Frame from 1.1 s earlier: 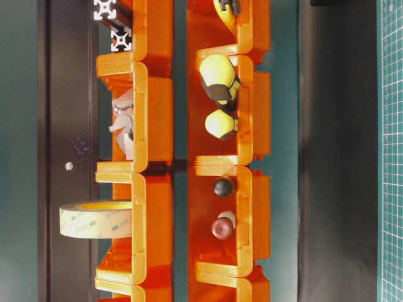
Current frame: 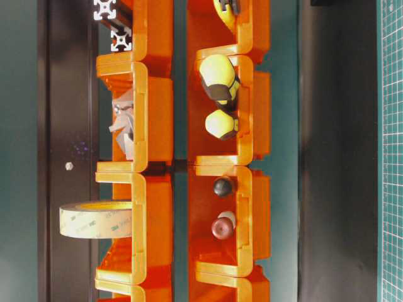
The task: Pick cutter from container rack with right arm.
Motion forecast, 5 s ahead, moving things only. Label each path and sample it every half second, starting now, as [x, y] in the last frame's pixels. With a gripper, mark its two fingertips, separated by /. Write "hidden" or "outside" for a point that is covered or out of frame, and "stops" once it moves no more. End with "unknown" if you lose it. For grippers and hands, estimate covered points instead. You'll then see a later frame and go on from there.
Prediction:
yellow utility cutter: [227, 13] [227, 13] [227, 13] [227, 13] [227, 13] [227, 13] [215, 12] [187, 9] [142, 6] [222, 102] [304, 164]
black robot gripper: outside outside outside outside outside outside [225, 10]/[232, 1] outside outside outside [269, 170]/[289, 161]

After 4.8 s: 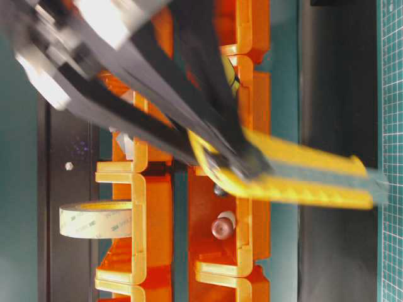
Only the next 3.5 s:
yellow utility cutter: [285, 171] [331, 156] [377, 141] hidden hidden hidden hidden hidden
black robot gripper: [242, 176]/[266, 171] [306, 162]/[322, 148] [369, 148]/[379, 124] [401, 131]/[402, 58] [401, 96]/[402, 20] [309, 65]/[342, 27] outside outside

